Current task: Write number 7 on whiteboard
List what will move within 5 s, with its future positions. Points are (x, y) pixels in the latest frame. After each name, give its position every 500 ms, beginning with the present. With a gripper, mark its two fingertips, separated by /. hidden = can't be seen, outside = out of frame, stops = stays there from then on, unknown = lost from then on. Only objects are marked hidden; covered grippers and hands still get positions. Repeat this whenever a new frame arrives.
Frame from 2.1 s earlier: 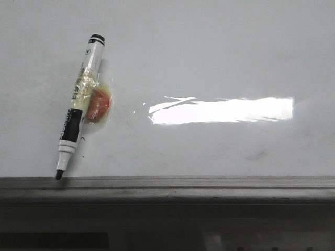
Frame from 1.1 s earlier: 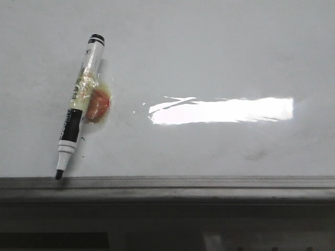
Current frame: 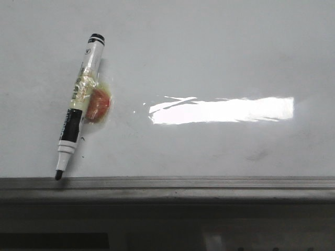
black-and-white marker with taped red magnet: (83, 104) (83, 104) (83, 104) (88, 106) (91, 88) (91, 53) (89, 26) (81, 37) hidden hidden hidden
black robot gripper: outside outside (7, 53)/(0, 65) (88, 108)/(64, 114) (96, 118)/(77, 119) (89, 97)/(74, 100) (85, 82)/(74, 92) (75, 98)/(67, 114) outside outside outside

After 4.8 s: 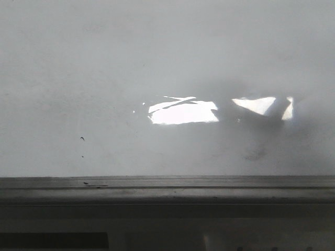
black-and-white marker with taped red magnet: hidden hidden (211, 0) (198, 0) (199, 0) (231, 0) (242, 6) (229, 57) hidden hidden hidden
black robot gripper: outside outside outside (200, 0)/(192, 1) (199, 0)/(188, 0) outside (246, 0)/(233, 2) (231, 45)/(214, 56) outside outside outside

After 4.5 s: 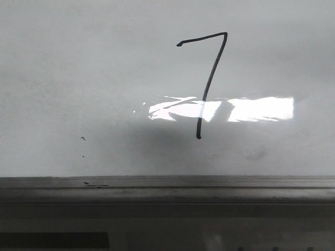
black-and-white marker with taped red magnet: hidden hidden (34, 24) (30, 26) (28, 26) (52, 14) (76, 2) (79, 2) (100, 10) (98, 22) (100, 34)
black robot gripper: outside outside (42, 84)/(63, 71) (40, 91)/(60, 78) (43, 94)/(59, 82) (69, 57)/(72, 56) (96, 19)/(85, 29) outside (115, 51)/(86, 53) (111, 57)/(87, 60) (114, 68)/(88, 70)

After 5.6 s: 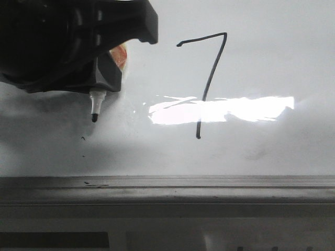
black robot gripper: (116, 81)/(90, 83) (139, 65)/(74, 78) outside outside outside outside outside outside outside outside outside

